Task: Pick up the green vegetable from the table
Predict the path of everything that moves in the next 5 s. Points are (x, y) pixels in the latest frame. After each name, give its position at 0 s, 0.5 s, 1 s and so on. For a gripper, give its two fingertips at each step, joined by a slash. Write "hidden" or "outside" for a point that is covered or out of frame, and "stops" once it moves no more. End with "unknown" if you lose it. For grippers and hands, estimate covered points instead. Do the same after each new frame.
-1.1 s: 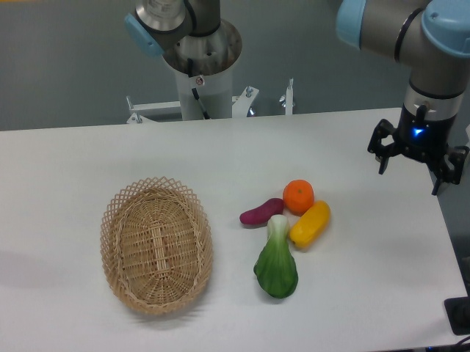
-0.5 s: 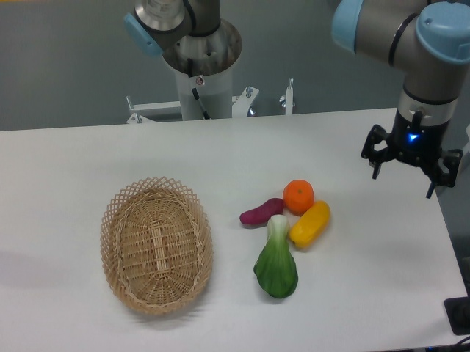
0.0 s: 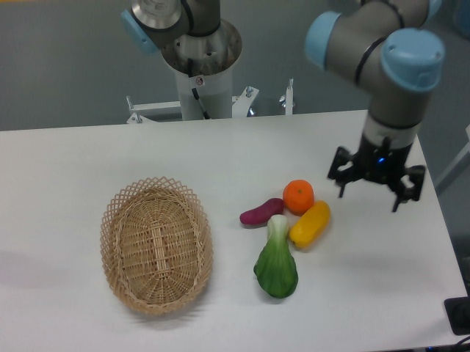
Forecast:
green bok choy: (276, 261) (276, 261) (276, 261) (276, 261) (276, 261) (276, 261) (274, 262) (276, 266) (285, 272) (296, 277) (329, 263)
gripper: (391, 207)/(342, 194) (343, 237)/(299, 229) (312, 244)/(272, 233) (296, 250)/(258, 239) (292, 249)/(254, 237) (293, 248)/(257, 237) (289, 249)/(260, 241) (284, 250)/(266, 245) (286, 252)/(270, 247) (305, 259)/(287, 255) (341, 245)/(320, 241)

